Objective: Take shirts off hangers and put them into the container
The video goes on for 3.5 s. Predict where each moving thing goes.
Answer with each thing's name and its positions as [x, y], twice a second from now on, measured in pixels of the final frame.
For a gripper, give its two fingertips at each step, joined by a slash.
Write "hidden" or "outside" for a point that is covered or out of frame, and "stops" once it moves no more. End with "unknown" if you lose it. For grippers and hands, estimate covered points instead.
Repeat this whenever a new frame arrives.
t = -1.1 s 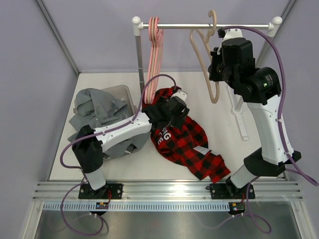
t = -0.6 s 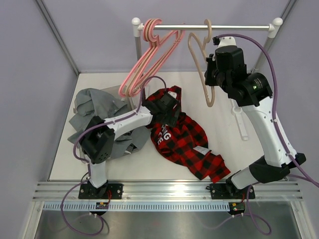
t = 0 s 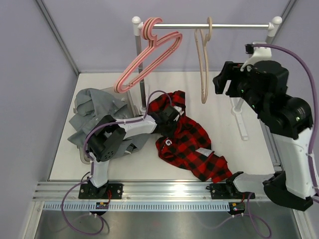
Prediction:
red and black plaid shirt: [186, 138] [177, 120] [127, 88] [87, 71] [66, 77] [95, 100] [104, 114] [106, 123]
bunch of pink hangers: [149, 56] [155, 58] [153, 55] [152, 55] [151, 61] [153, 60] [155, 59] [157, 58]
grey shirt: [106, 123] [106, 123] [107, 126] [108, 127] [108, 127] [109, 129] [110, 130] [111, 130]
robot's left gripper: [171, 136]/[172, 136] [166, 105]/[166, 105] [94, 57]/[94, 57] [45, 54]/[45, 54] [27, 62]/[27, 62] [78, 80]/[78, 80] [110, 126]/[110, 126] [97, 127]/[111, 115]
robot's right gripper: [215, 78]/[234, 79] [236, 94]/[255, 95] [234, 96]/[254, 96] [233, 95]/[253, 94] [231, 96]/[252, 95] [234, 99]/[254, 98] [235, 100]/[256, 98] [234, 103]/[257, 101]

